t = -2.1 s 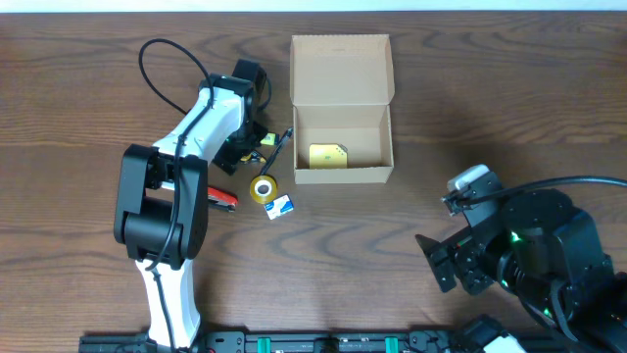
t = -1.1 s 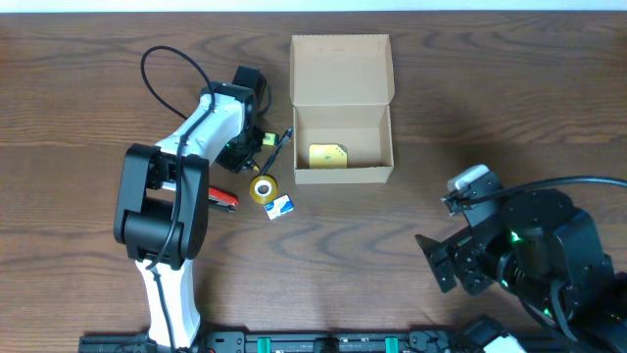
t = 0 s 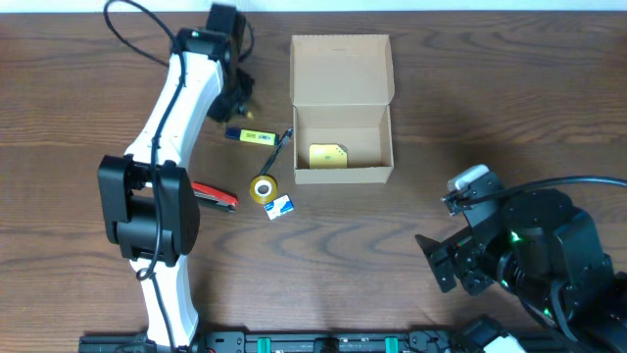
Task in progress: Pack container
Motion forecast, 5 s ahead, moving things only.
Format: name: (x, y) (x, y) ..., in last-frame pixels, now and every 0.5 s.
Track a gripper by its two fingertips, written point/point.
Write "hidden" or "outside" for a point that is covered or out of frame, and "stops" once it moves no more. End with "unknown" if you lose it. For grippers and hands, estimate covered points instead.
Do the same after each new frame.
yellow and black correction tape: (240, 110) (274, 79) (313, 97) (323, 109) hidden hidden (315, 157) (318, 159) (329, 149) (335, 152) (334, 159)
left gripper: (233, 116)/(242, 102) (269, 85)/(278, 73) (310, 102)/(317, 90) (319, 114)/(327, 102) (339, 127)/(343, 116) (338, 144)/(338, 132) (327, 158)/(326, 146) (325, 163)/(324, 151) (325, 154)/(325, 143) (325, 157)/(327, 145) (325, 164)/(328, 152)

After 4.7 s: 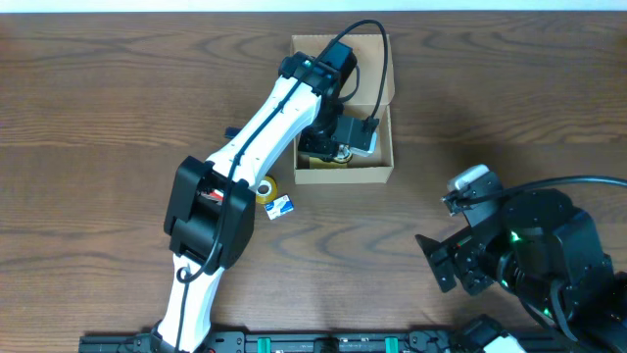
yellow and black correction tape: (335, 156) (334, 161) (333, 165) (332, 168) stops
left gripper: (325, 161)/(328, 149) (325, 166)/(328, 154) (324, 169)/(326, 157) (324, 172)/(326, 159) (323, 174)/(325, 157) (324, 165)/(327, 147) (328, 148)/(331, 130) (327, 129)/(328, 111) (321, 111)/(321, 93) (315, 92)/(315, 75) (290, 101)/(278, 85)

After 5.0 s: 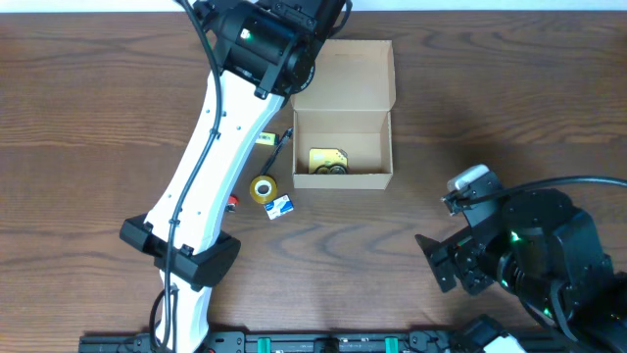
left gripper: (290, 101)/(278, 85) (286, 102)/(272, 90) (286, 110)/(270, 100) (276, 116)/(255, 111) (237, 113)/(216, 107) (201, 114)/(174, 120) (174, 192)/(145, 192) (201, 208)/(175, 220) (212, 189)/(190, 212) (221, 181)/(198, 211) (223, 178)/(203, 210)

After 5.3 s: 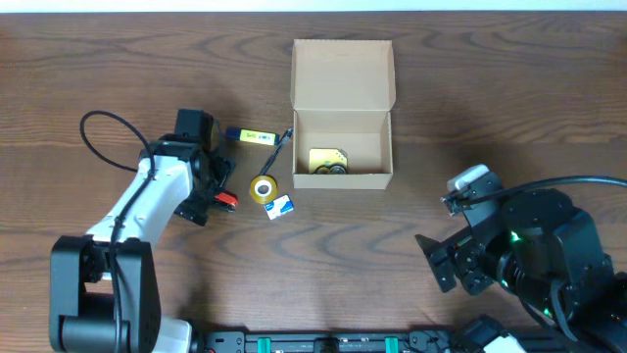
red stapler: (213, 196) (213, 196) (213, 196) (214, 196) (218, 197) (220, 179) (233, 133) (275, 106) (326, 120) (346, 135) (336, 135)
left gripper: (221, 180)/(206, 213) (220, 183)/(207, 212) (219, 184)/(208, 211) (218, 187)/(210, 208) (218, 189)/(212, 206) (218, 171)/(213, 187) (233, 125)/(227, 141) (274, 98)/(268, 115) (326, 113)/(321, 129) (346, 127)/(341, 144) (336, 127)/(332, 144)

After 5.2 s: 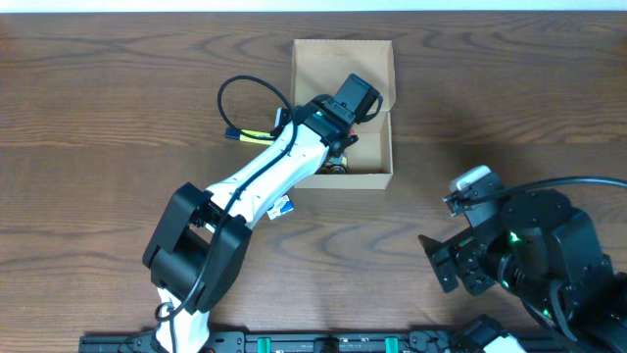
left gripper: (332, 127)/(328, 144) (327, 125)/(324, 142) (322, 124)/(320, 141) (323, 125)/(321, 144) (323, 122)/(321, 148) (326, 116)/(323, 143) (325, 107)/(320, 133) (302, 94)/(296, 120) (247, 75)/(240, 103) (219, 68)/(209, 96) (231, 79)/(216, 104)

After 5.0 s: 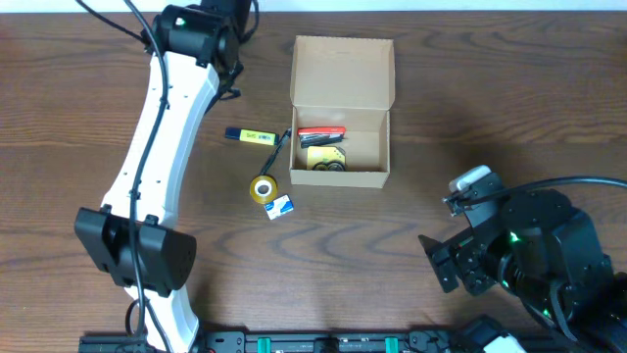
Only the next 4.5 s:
left gripper: (231, 79)/(216, 104) (249, 110)/(218, 117) (259, 141)/(226, 131) (254, 178)/(224, 161) (255, 201)/(228, 181) (266, 198)/(241, 179) (272, 194)/(247, 177) stops

